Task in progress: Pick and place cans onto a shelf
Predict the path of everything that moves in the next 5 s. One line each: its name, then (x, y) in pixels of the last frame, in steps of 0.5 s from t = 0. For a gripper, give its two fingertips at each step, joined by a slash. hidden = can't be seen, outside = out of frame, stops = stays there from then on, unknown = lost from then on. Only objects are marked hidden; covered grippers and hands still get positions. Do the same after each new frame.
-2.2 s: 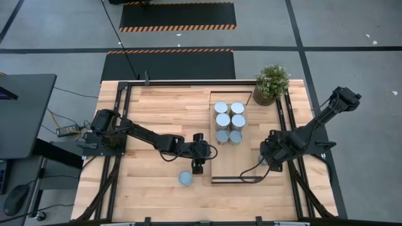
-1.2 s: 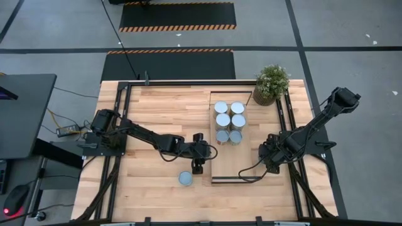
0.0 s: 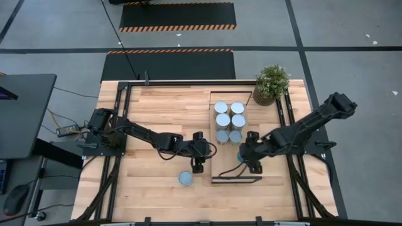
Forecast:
short can with silver lid: (244, 157) (238, 152) (238, 154) (237, 151) stops
can with silver lid: (185, 178) (185, 178) (185, 178) (185, 178) (185, 178) (185, 178) (187, 178) (191, 178) (196, 174) stops
robot's left gripper: (212, 152)/(212, 157) (211, 150)/(212, 155) (211, 151)/(212, 156) (207, 157)/(206, 162) (192, 165)/(191, 171) (173, 172)/(172, 184) (177, 175)/(179, 189) (188, 174)/(190, 187) (192, 171)/(194, 182) (195, 172)/(198, 188) (197, 171)/(200, 184)
robot's right gripper: (246, 162)/(245, 149) (239, 162)/(239, 148) (241, 159)/(242, 144) (243, 157)/(245, 142) (246, 155)/(248, 139) (248, 149)/(251, 133) stops

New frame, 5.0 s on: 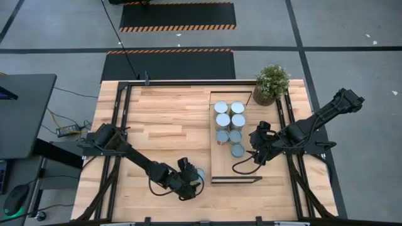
can with silver lid: (198, 175) (199, 160) (214, 156) (217, 161) (222, 163) (227, 162) (231, 162) (234, 161) stops
robot's left gripper: (197, 171)/(200, 184) (198, 154)/(202, 166) (215, 152)/(215, 164) (218, 159)/(217, 173) (216, 156)/(214, 172) (216, 149)/(216, 165) (220, 148)/(222, 164) (223, 148)/(226, 163) (226, 146)/(229, 161) stops
robot's right gripper: (247, 151)/(249, 135) (250, 147)/(253, 131) (251, 148)/(254, 132) (250, 148)/(252, 132) (250, 148)/(252, 133) (250, 148)/(252, 133) (248, 148)/(250, 133) (240, 154)/(240, 137) (238, 153)/(238, 136) (237, 153)/(237, 136) (247, 150)/(248, 134)

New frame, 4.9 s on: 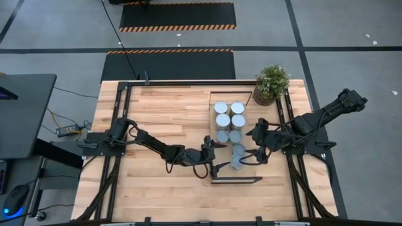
robot's left gripper: (227, 147)/(230, 163) (227, 144)/(230, 160) (225, 144)/(228, 160) (218, 148)/(220, 163) (209, 146)/(210, 155) (191, 135)/(192, 141) (165, 121)/(165, 124) (159, 125)/(159, 125) (149, 121)/(149, 121) (147, 126)/(147, 126) (147, 132)/(147, 134)
robot's right gripper: (244, 151)/(245, 135) (248, 150)/(250, 134) (246, 153)/(247, 137) (250, 152)/(249, 136) (251, 151)/(249, 134) (259, 142)/(256, 126) (264, 128)/(263, 112) (257, 128)/(258, 113) (255, 117)/(257, 105) (261, 98)/(265, 92) (264, 93)/(270, 89)

